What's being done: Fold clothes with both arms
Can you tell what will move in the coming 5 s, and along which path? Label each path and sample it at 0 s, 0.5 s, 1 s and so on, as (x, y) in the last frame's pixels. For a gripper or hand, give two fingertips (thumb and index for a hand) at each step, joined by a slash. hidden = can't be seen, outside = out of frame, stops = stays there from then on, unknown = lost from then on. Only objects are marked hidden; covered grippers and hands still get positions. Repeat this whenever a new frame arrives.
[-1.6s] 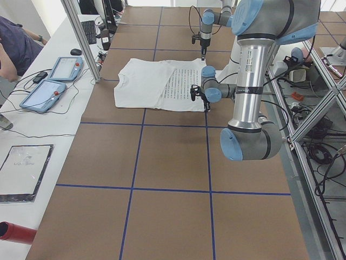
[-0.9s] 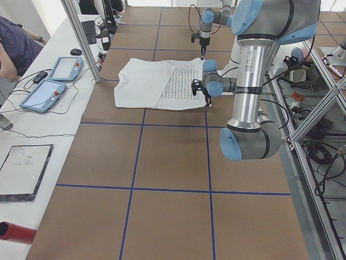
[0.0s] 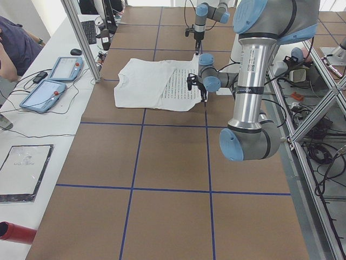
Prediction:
white printed T-shirt: (159, 84) (158, 84) (156, 83) (155, 83) (160, 83) (165, 83) (171, 82) (169, 82) (166, 83) (163, 83) (160, 84)
robot's left gripper: (202, 101)/(202, 101) (197, 100)/(197, 100) (197, 93)/(197, 93) (194, 86)/(194, 85) (201, 80)/(201, 80) (212, 78)/(212, 78) (217, 77)/(217, 76) (208, 80)/(208, 80) (191, 83)/(191, 83) (176, 85)/(176, 85) (164, 90)/(164, 90)
robot's right gripper: (197, 56)/(197, 55) (195, 53)/(195, 53) (194, 50)/(194, 50) (195, 45)/(195, 45) (200, 40)/(200, 40) (206, 36)/(206, 36) (208, 35)/(208, 35) (200, 36)/(200, 36) (188, 39)/(188, 39) (175, 41)/(175, 41) (166, 45)/(166, 45)

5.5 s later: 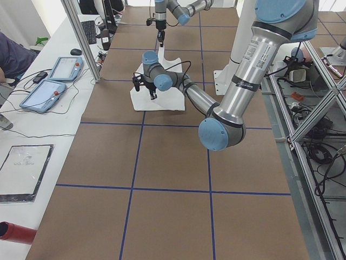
green-handled reacher tool: (39, 43) (37, 40) (34, 38) (34, 37) (34, 37) (33, 37) (32, 36) (32, 35) (32, 34) (33, 36) (30, 42)
hand on the left: (11, 81)/(14, 83) outside outside outside (8, 47)/(9, 44) (17, 60)/(19, 58) (22, 60)/(25, 60) (23, 50)/(27, 51) (26, 46)/(30, 48) (32, 53)/(36, 56) (30, 57)/(34, 59)
hand on the right: outside outside (27, 44)/(28, 48) (27, 43)/(28, 48) (28, 43)/(28, 47) (29, 42)/(30, 46) (30, 41)/(31, 45) (31, 42)/(33, 45) (33, 42)/(35, 45) (35, 40)/(37, 44) (31, 42)/(33, 45)
robot's left gripper: (153, 99)/(153, 99) (150, 99)/(149, 98) (143, 99)/(143, 99) (138, 101)/(138, 101) (136, 103)/(136, 103) (134, 106)/(134, 106) (134, 106)/(134, 105) (134, 107)/(132, 102) (134, 106)/(132, 95) (137, 103)/(134, 91) (137, 100)/(135, 89)
robot's right gripper: (163, 47)/(163, 47) (159, 49)/(159, 49) (155, 49)/(155, 49) (151, 51)/(151, 51) (147, 54)/(147, 54) (146, 54)/(146, 54) (145, 54)/(145, 54) (144, 55)/(146, 53) (150, 55)/(153, 50) (169, 61)/(172, 56) (176, 66)/(178, 61)

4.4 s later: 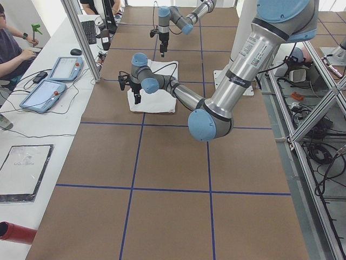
white printed T-shirt: (153, 87) (153, 87) (153, 87) (156, 84) (164, 78) (172, 72) (181, 69) (192, 67) stops
green-handled reacher tool: (34, 35) (31, 41) (28, 46) (26, 48) (27, 48) (28, 47) stops
hand on the left: (32, 52)/(37, 55) (30, 56)/(35, 59) (28, 60)/(33, 62) stops
hand on the right: (36, 40)/(37, 44) (32, 41)/(34, 45) (28, 43)/(31, 46) stops
robot's left gripper: (137, 103)/(134, 92) (137, 101)/(135, 89) (137, 100)/(135, 89) (137, 100)/(135, 89) (137, 99)/(134, 87) (136, 97)/(134, 86) (136, 97)/(133, 86) (136, 97)/(134, 85) (144, 91)/(142, 79) (175, 85)/(171, 74) (195, 88)/(190, 79)
robot's right gripper: (166, 59)/(169, 54) (175, 66)/(177, 60) (176, 66)/(178, 62) (176, 63)/(176, 63) (180, 55)/(180, 55) (195, 51)/(195, 51) (217, 52)/(217, 52) (224, 53)/(223, 51) (206, 50)/(206, 47) (187, 40)/(189, 38) (182, 37)/(184, 36)

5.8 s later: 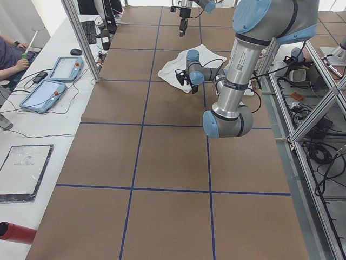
white printed T-shirt: (192, 67) (192, 67) (191, 67) (181, 71) (171, 75) (161, 79) (158, 80) (156, 81) stops
green-handled reacher tool: (31, 44) (26, 45) (20, 46) (11, 48) (8, 51) (9, 54) (8, 52) (6, 50) stops
hand on the left: (24, 60)/(29, 61) (24, 60)/(29, 62) (25, 61)/(30, 63) (19, 63)/(24, 65) (14, 64)/(19, 66) (9, 64)/(14, 68) (9, 62)/(14, 66) (9, 59)/(14, 63) stops
hand on the right: (27, 44)/(30, 47) (26, 44)/(29, 47) (25, 44)/(29, 48) (13, 35)/(12, 39) (10, 42)/(8, 47) (15, 60)/(12, 66) (14, 65)/(11, 71) (13, 68)/(10, 75) stops
robot's left gripper: (194, 93)/(188, 85) (192, 93)/(188, 87) (186, 89)/(185, 88) (170, 88)/(170, 87) (152, 88)/(152, 88) (130, 89)/(129, 89) (122, 88)/(122, 85) (116, 92)/(115, 81) (127, 97)/(127, 86) (151, 91)/(151, 79) (157, 89)/(157, 77)
robot's right gripper: (182, 38)/(184, 36) (182, 38)/(184, 36) (182, 38)/(184, 36) (181, 38)/(184, 36) (180, 39)/(183, 37) (180, 40)/(182, 38) (179, 41)/(181, 39) (176, 47)/(178, 43) (176, 55)/(176, 50) (179, 69)/(177, 62) (183, 77)/(180, 69)

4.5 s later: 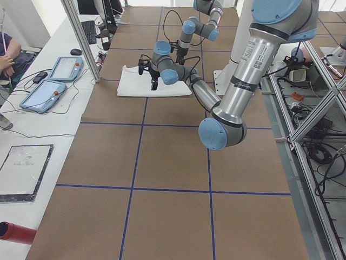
robot's left gripper: (152, 90)/(152, 78) (157, 89)/(157, 77) (158, 90)/(158, 78) (159, 90)/(158, 78) (160, 90)/(159, 78) (162, 89)/(161, 77) (163, 88)/(162, 76) (163, 87)/(162, 76) (162, 89)/(161, 78) stops
robot's right gripper: (179, 70)/(178, 63) (184, 77)/(181, 69) (186, 76)/(183, 68) (188, 76)/(185, 68) (188, 75)/(185, 66) (187, 72)/(184, 63) (186, 68)/(183, 59) (186, 61)/(182, 53) (184, 65)/(180, 57) (188, 70)/(183, 62) (188, 73)/(184, 65)

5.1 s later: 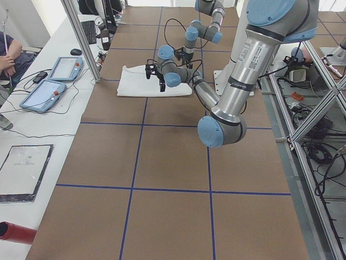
green-handled reacher tool: (6, 49) (6, 49) (6, 49) (6, 49) (6, 49) (6, 49) (7, 49) (8, 49) (9, 47) (7, 40) (5, 34)
hand on the left: (10, 59)/(15, 63) (10, 59)/(15, 62) (10, 59)/(15, 63) (10, 59)/(15, 63) (11, 59)/(16, 64) (12, 60)/(17, 65) (12, 64)/(18, 68) (13, 70)/(18, 73) (14, 70)/(19, 73) (14, 58)/(20, 62) (15, 48)/(20, 51)
hand on the right: (14, 69)/(11, 76) (14, 69)/(11, 76) (14, 69)/(11, 76) (14, 69)/(11, 76) (14, 69)/(11, 76) (14, 69)/(11, 75) (14, 68)/(11, 74) (15, 66)/(10, 72) (14, 59)/(9, 64) (10, 41)/(5, 43) (5, 25)/(2, 23)
robot's right gripper: (188, 73)/(184, 66) (188, 75)/(183, 68) (186, 73)/(182, 65) (186, 68)/(182, 60) (184, 60)/(181, 53) (180, 66)/(176, 59) (182, 74)/(178, 66) (184, 74)/(180, 66) (184, 74)/(180, 66) (181, 72)/(178, 64) (180, 69)/(177, 61)

